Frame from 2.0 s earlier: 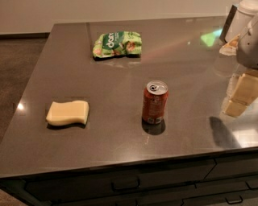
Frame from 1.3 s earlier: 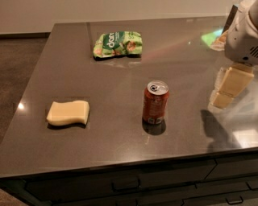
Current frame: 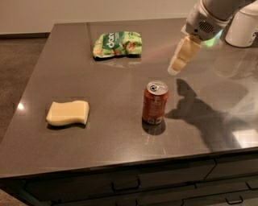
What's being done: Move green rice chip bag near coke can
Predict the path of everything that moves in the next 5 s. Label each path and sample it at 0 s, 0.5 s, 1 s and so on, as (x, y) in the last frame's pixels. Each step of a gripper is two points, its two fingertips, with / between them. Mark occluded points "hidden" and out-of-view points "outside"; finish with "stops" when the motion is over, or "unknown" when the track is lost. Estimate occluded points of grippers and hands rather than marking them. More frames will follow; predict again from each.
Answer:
robot gripper: (172, 72)/(183, 30) (160, 64)/(176, 27) (150, 62)/(170, 27) (140, 61)/(163, 29) (132, 60)/(156, 31) (129, 61)/(153, 33) (127, 60)/(150, 35) (124, 59)/(146, 35) (121, 56)/(143, 35) (115, 55)/(138, 35) (113, 54)/(134, 37)

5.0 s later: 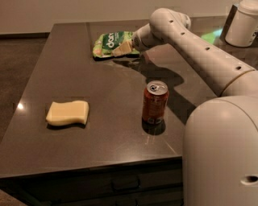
green rice chip bag: (118, 45) (111, 45) (110, 47) (114, 48) (117, 49) (123, 57) (129, 66) (134, 70) (138, 75) (142, 78) (146, 79)
robot gripper: (113, 54)/(134, 37) (119, 51)/(123, 45) (120, 51)/(122, 47) (124, 51)/(126, 47) (129, 52)/(130, 48) (136, 59)/(138, 55) (145, 68)/(146, 62) (150, 72)/(151, 66) (155, 75)/(156, 70) (160, 79)/(161, 73) (165, 80)/(166, 73)

